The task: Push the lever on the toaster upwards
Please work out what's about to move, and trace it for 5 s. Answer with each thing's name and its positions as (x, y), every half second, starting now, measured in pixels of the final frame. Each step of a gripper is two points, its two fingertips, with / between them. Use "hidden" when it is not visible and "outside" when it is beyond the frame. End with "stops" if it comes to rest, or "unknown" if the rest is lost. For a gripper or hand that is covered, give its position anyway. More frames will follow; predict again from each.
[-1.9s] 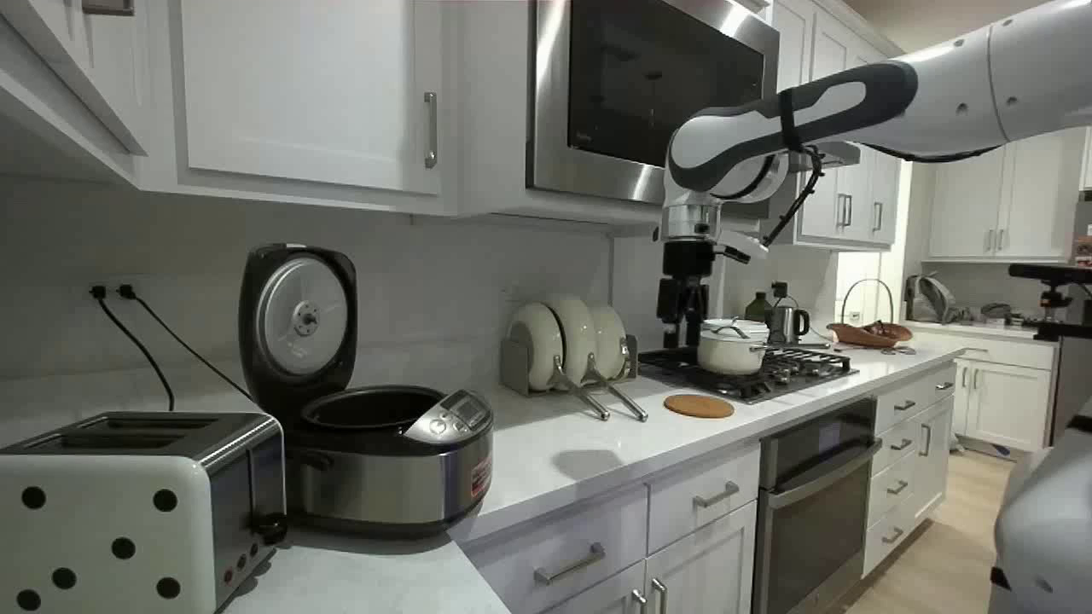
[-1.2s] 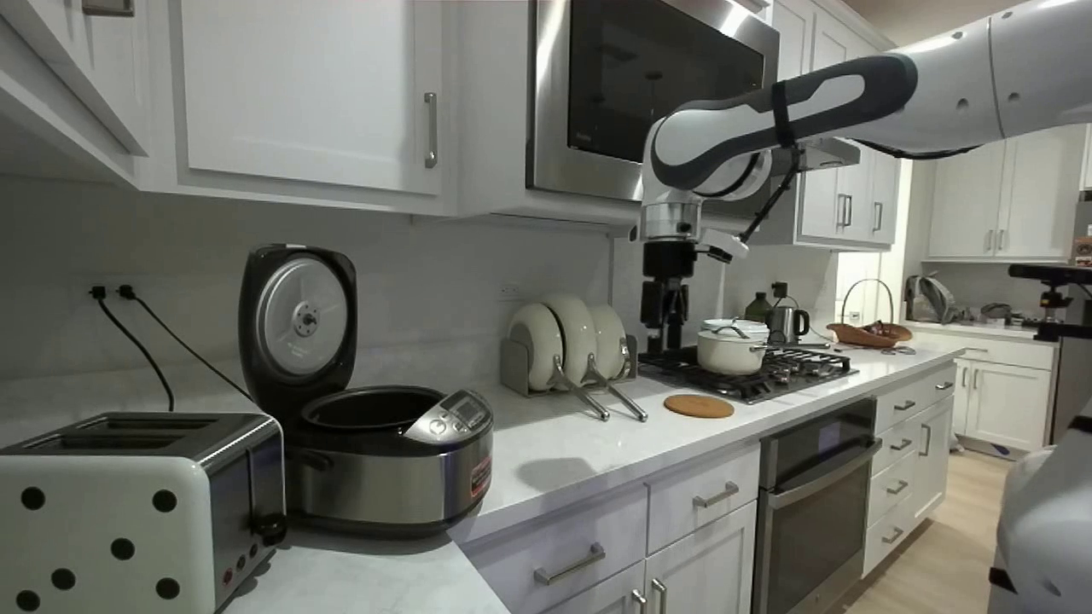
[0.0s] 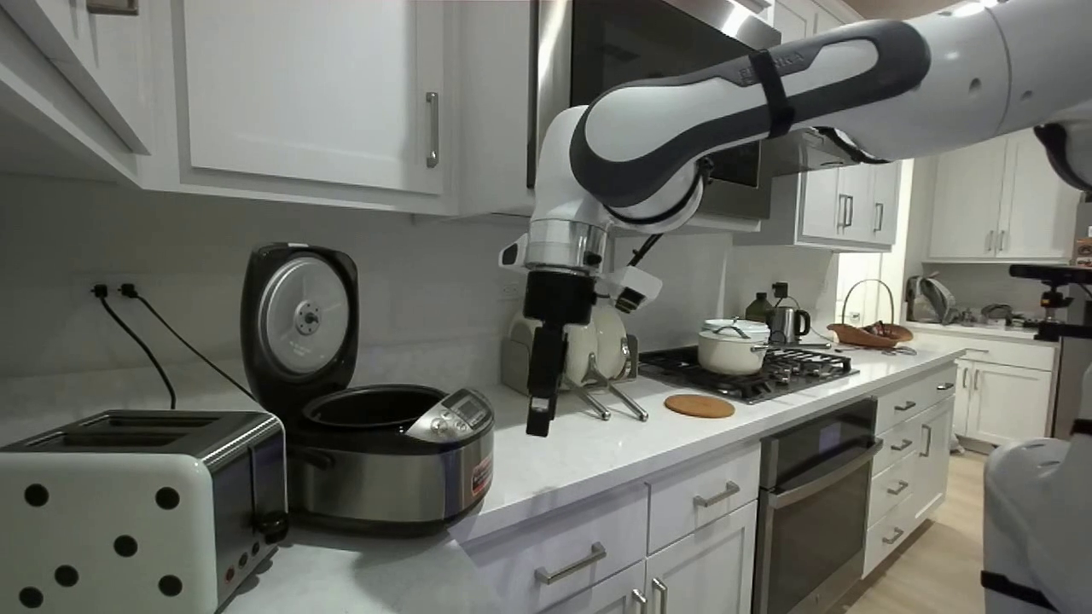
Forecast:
gripper: (543, 417)/(537, 432) (470, 459)/(453, 486) (415, 486)/(389, 533) (400, 506)/(374, 565) (400, 507)/(374, 566) (381, 532)/(358, 596) (293, 557)/(275, 594) (265, 571)/(265, 571) (258, 590)/(257, 590) (258, 573)/(258, 574) (255, 578)/(255, 579)

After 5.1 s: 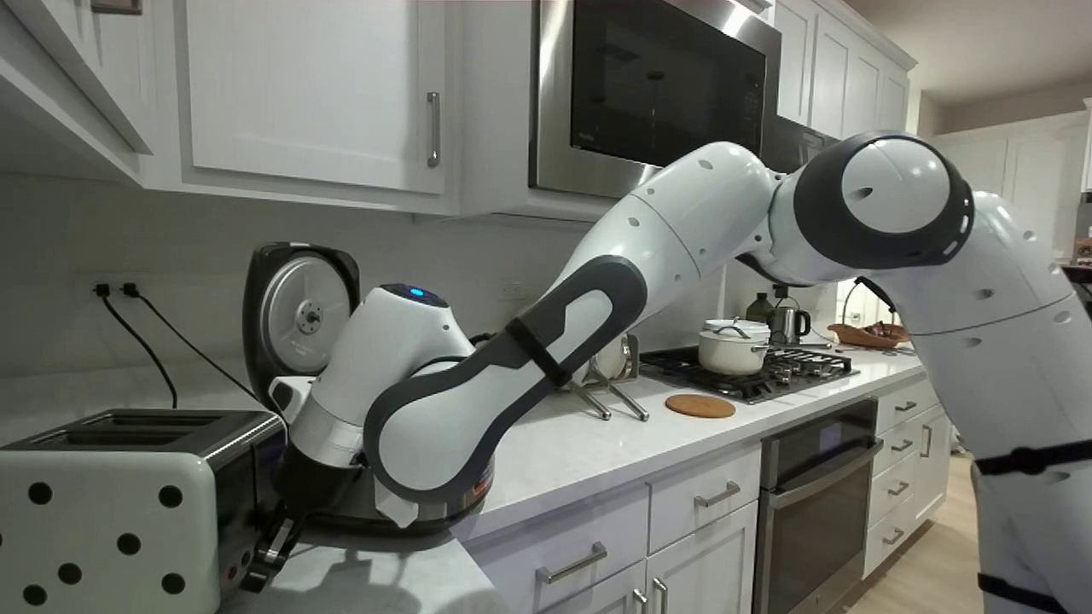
black toaster lever: (268, 524) hidden hidden hidden hidden hidden hidden hidden hidden (270, 459) (270, 459)
gripper: (254, 581)/(253, 581) (244, 580)/(244, 580) (248, 571)/(248, 571) (243, 570)/(243, 571) (244, 578)/(244, 579) (261, 572)/(260, 572) (289, 553)/(289, 554) (269, 533)/(269, 533) (266, 521)/(238, 536) (379, 467)/(322, 489) (477, 427)/(425, 443)

